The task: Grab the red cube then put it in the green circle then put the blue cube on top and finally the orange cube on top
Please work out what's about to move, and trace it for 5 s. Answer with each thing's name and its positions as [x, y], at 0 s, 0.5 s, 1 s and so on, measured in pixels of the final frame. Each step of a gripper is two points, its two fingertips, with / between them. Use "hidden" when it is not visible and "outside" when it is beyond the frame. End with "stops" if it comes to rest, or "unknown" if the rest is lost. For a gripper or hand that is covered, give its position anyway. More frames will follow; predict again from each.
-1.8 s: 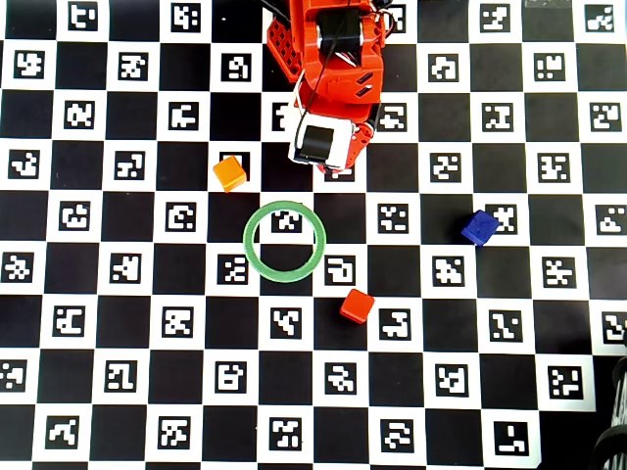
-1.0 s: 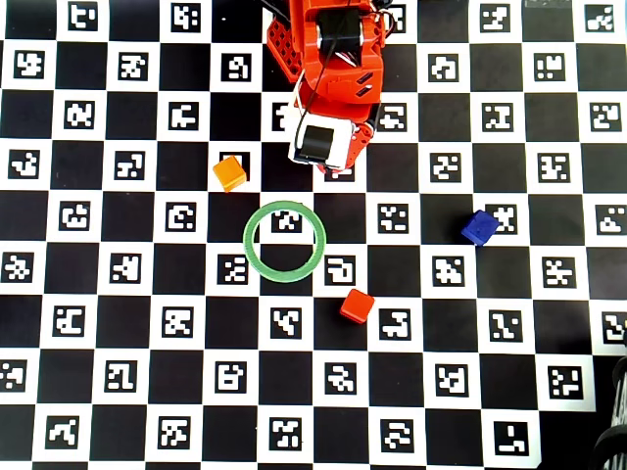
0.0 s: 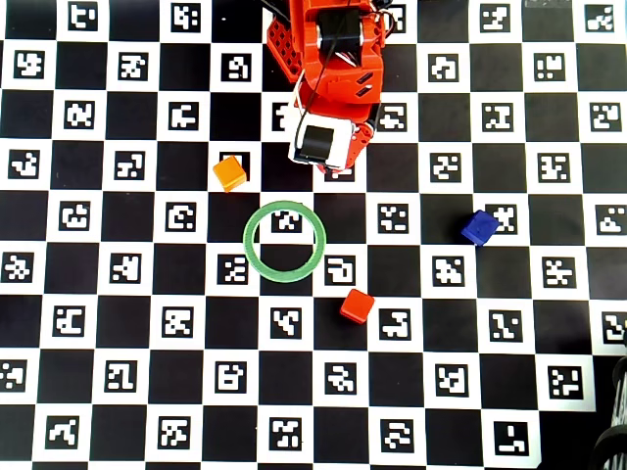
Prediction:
red robot gripper: [330, 171]/[332, 166] [330, 171]/[332, 166] [330, 171]/[332, 166] [330, 171]/[332, 166] [330, 171]/[332, 166] [330, 171]/[332, 166] [332, 171]/[332, 166] [335, 168]/[334, 163] [346, 209]/[344, 188] [363, 278]/[360, 233] [371, 329]/[369, 267]

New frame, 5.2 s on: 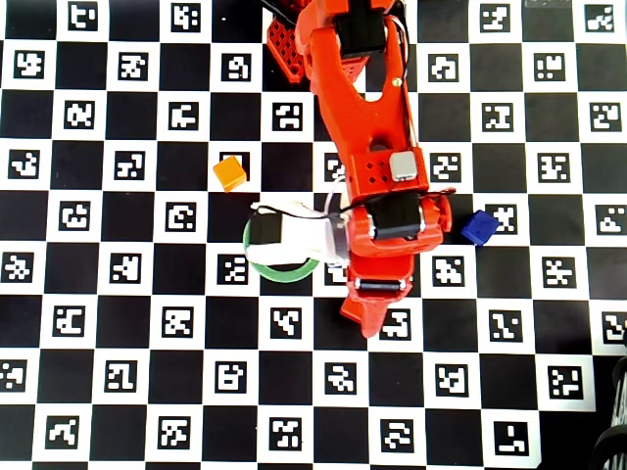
red robot gripper: [369, 337]/[368, 274] [372, 350]/[370, 288] [364, 356]/[364, 292] [351, 358]/[357, 293] [337, 360]/[360, 293] [328, 354]/[363, 293] [340, 344]/[363, 294] [349, 327]/[363, 294] [338, 317]/[345, 289] [317, 292]/[320, 264] [296, 260]/[294, 232]

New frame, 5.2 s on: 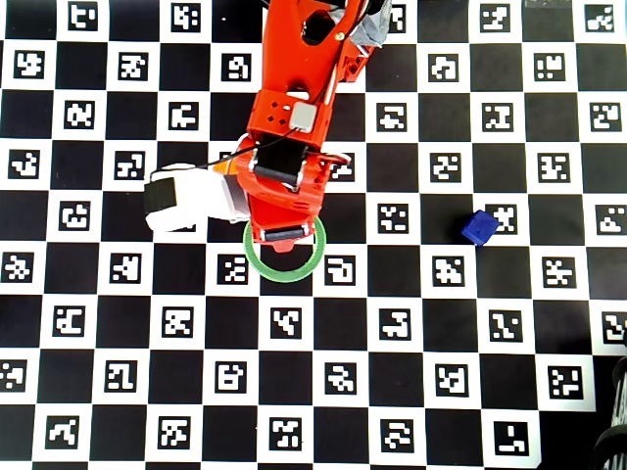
red robot gripper: [286, 245]/[282, 217] [286, 248]/[283, 220] [288, 254]/[286, 225] [287, 255]/[285, 225] [287, 256]/[285, 225] [287, 266]/[285, 225] [282, 281]/[281, 225] [268, 282]/[271, 225] [290, 276]/[293, 219] [355, 268]/[355, 211] [472, 248]/[462, 192]

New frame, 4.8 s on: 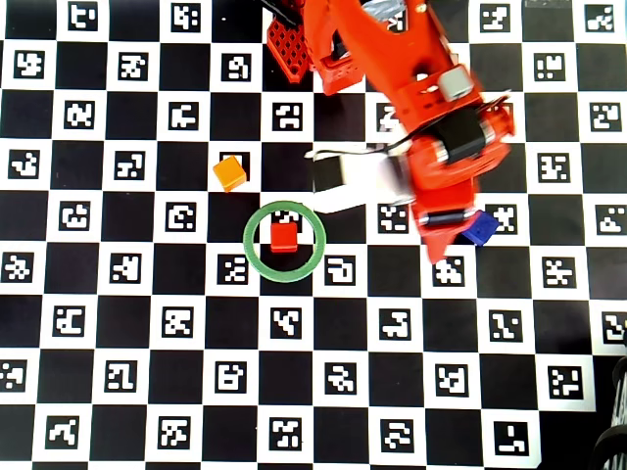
red robot gripper: [434, 262]/[428, 206] [528, 226]/[513, 171] [534, 234]/[523, 177] [519, 247]/[511, 189] [505, 259]/[499, 200] [491, 270]/[490, 210] [485, 274]/[491, 211] [481, 280]/[494, 215] [458, 278]/[488, 216] [460, 281]/[491, 218] [456, 276]/[487, 218]

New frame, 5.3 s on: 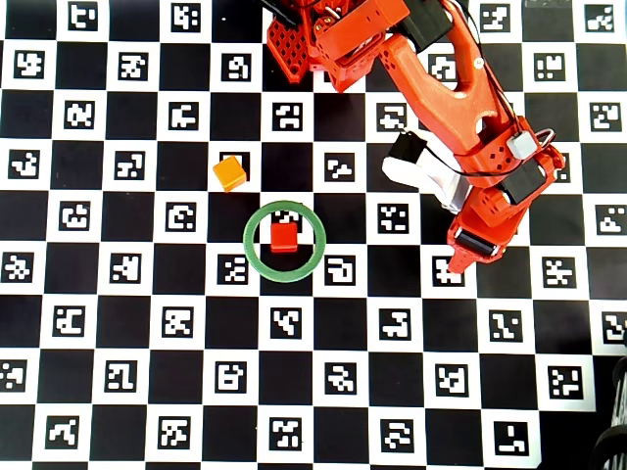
red robot gripper: [453, 272]/[485, 218] [465, 253]/[482, 219] [449, 246]/[455, 219] [381, 253]/[380, 226] [302, 260]/[299, 231] [283, 250]/[283, 222] [270, 244]/[272, 216] [276, 251]/[278, 222] [281, 251]/[283, 221] stops

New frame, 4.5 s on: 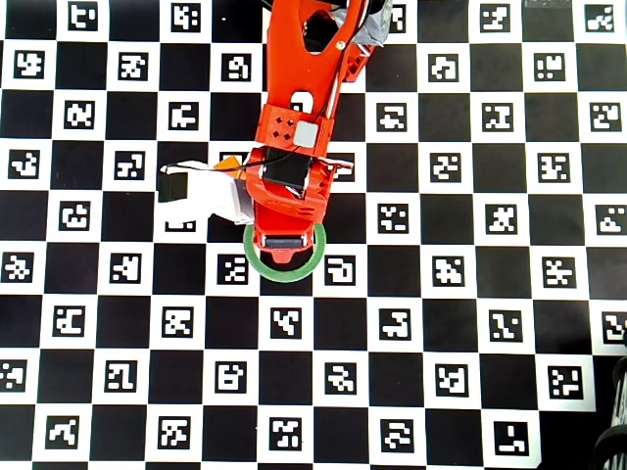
red robot gripper: [282, 253]/[284, 221] [282, 253]/[284, 221] [284, 270]/[284, 220] [267, 268]/[266, 209] [250, 266]/[249, 198] [197, 237]/[198, 166] [221, 221]/[218, 155] [230, 218]/[224, 156] [239, 218]/[226, 157] [245, 222]/[226, 160] [257, 219]/[225, 162]

